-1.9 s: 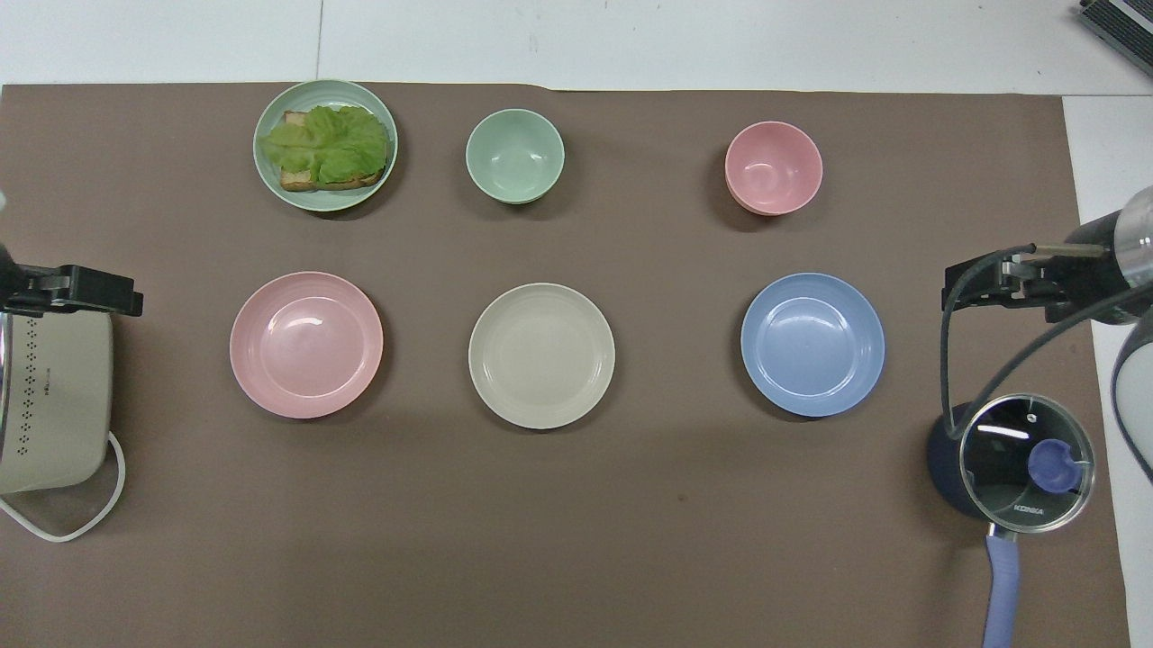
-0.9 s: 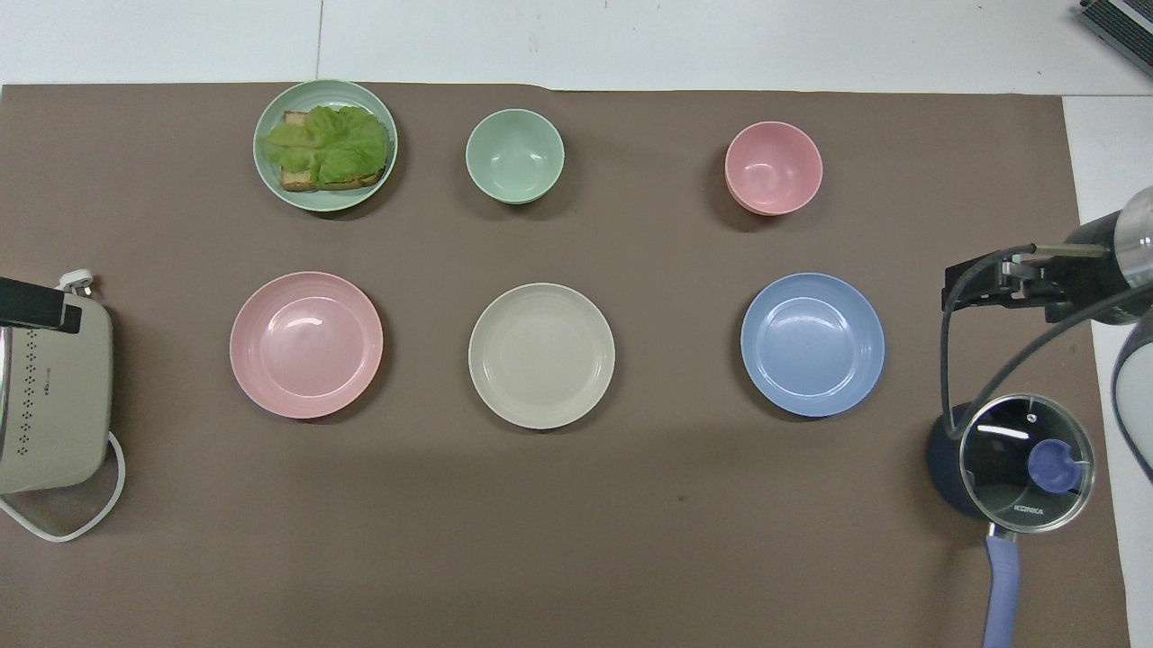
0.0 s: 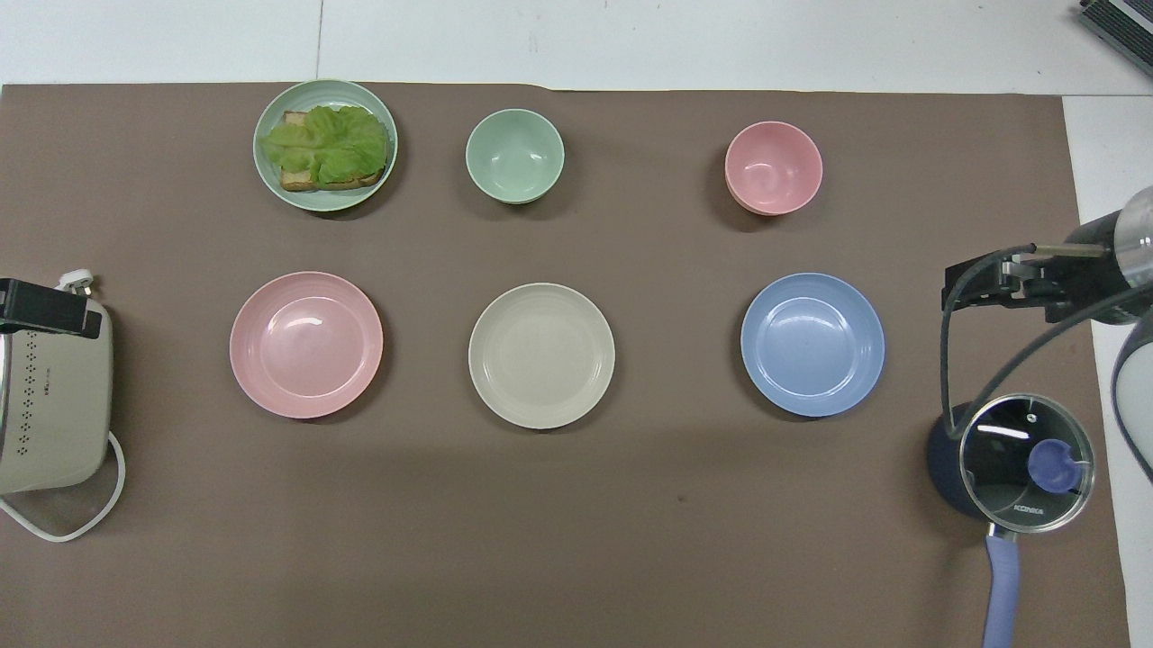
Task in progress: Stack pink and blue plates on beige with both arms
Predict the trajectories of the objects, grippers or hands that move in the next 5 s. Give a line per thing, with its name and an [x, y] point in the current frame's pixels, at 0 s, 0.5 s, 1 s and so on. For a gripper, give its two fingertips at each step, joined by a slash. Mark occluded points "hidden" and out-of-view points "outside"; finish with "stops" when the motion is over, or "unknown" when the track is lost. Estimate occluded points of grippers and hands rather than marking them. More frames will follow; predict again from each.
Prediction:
pink plate: [306, 344] [306, 344] [306, 344] [306, 344] [306, 344] [304, 343] [278, 325] [333, 302] [449, 304] [517, 324] [526, 342]
robot's left gripper: [86, 329]/outside [126, 316]/[31, 317] [178, 307]/[96, 309] [235, 313]/[165, 315] [260, 338]/[200, 339] [236, 340]/[230, 340] [191, 324]/[188, 324] [217, 298]/[214, 298] [396, 303]/[392, 304] [444, 329]/[441, 329] [455, 344]/[452, 344]

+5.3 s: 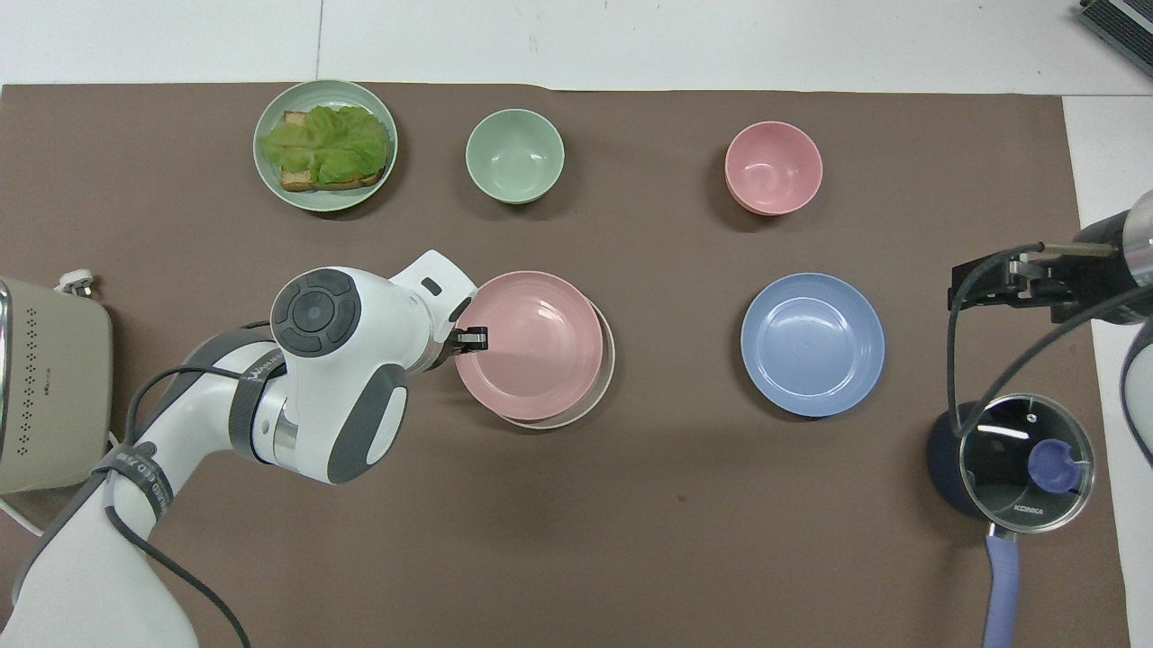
robot's left gripper: [456, 345]/[453, 345] [459, 344]/[450, 345] [457, 326]/[397, 332] [342, 302]/[272, 311] [199, 317]/[126, 319] [150, 314]/[65, 314] [206, 325]/[119, 324] [111, 317]/[7, 320] [79, 326]/outside stops
robot's right gripper: [1053, 310]/[956, 300] [1054, 310]/[956, 300] [1054, 310]/[957, 300] [1056, 310]/[958, 300] [1062, 303]/[964, 293] [1066, 293]/[973, 286] [1027, 292]/[945, 287] [958, 290]/[889, 287] [924, 310]/[860, 311] [899, 330]/[849, 330] [874, 332]/[863, 331]

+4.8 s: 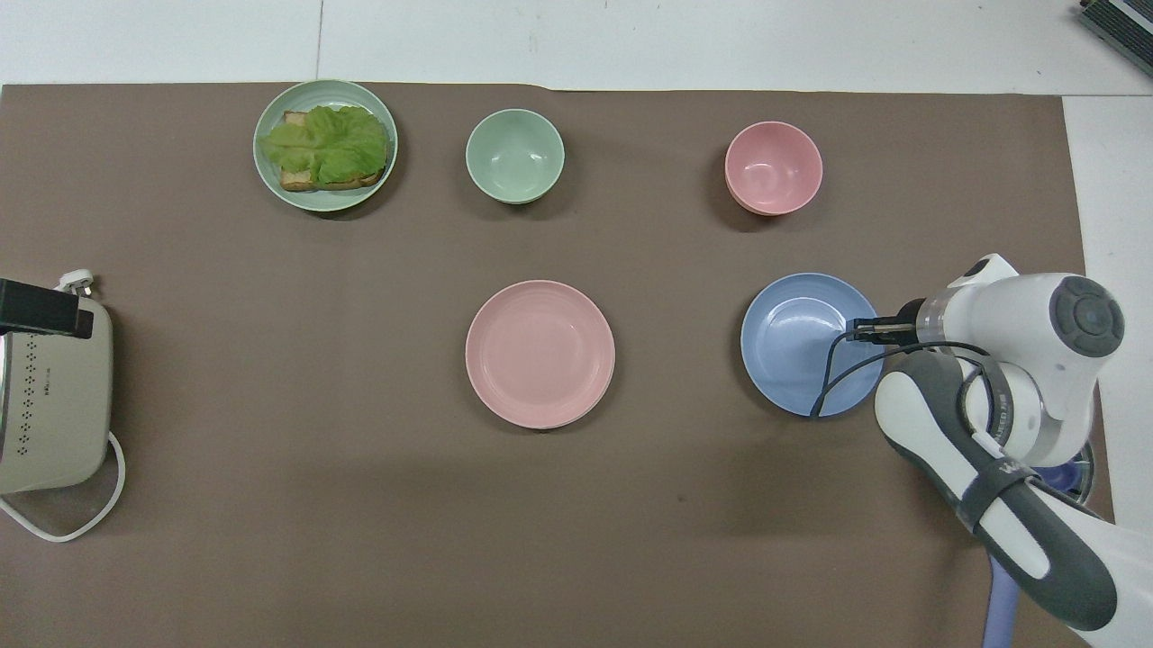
blue plate: [813, 344] [804, 335] [810, 329] [739, 319] [656, 310] [577, 315] [549, 342] [546, 352] stops
robot's right gripper: [887, 331]/[852, 331] [873, 328]/[869, 328] [887, 323]/[884, 322] [837, 314]/[834, 314] [733, 314]/[729, 314] [659, 324]/[656, 323] [625, 351]/[622, 351] [625, 357]/[621, 356] [623, 358]/[611, 356] [682, 333]/[622, 318] [849, 320]/[777, 300]

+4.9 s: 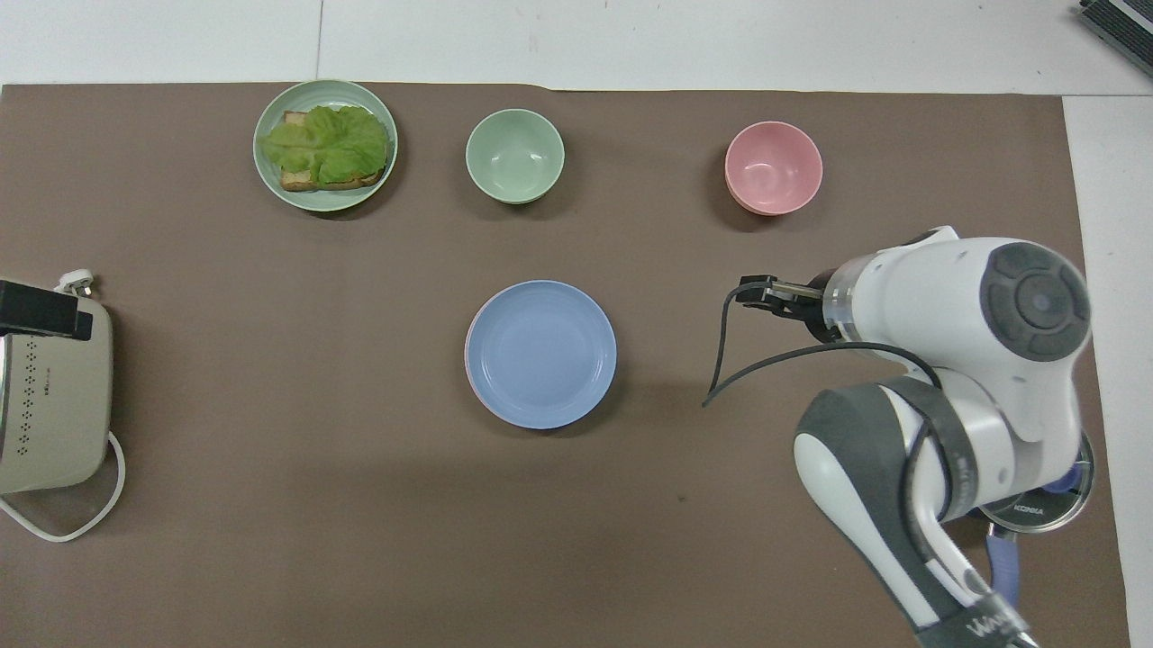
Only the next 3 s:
robot's right gripper: [822, 318]/[752, 298] [1002, 334]/[918, 314] [1102, 330]/[1002, 311] [1111, 305]/[1009, 288] [1109, 307]/[1007, 291] stops

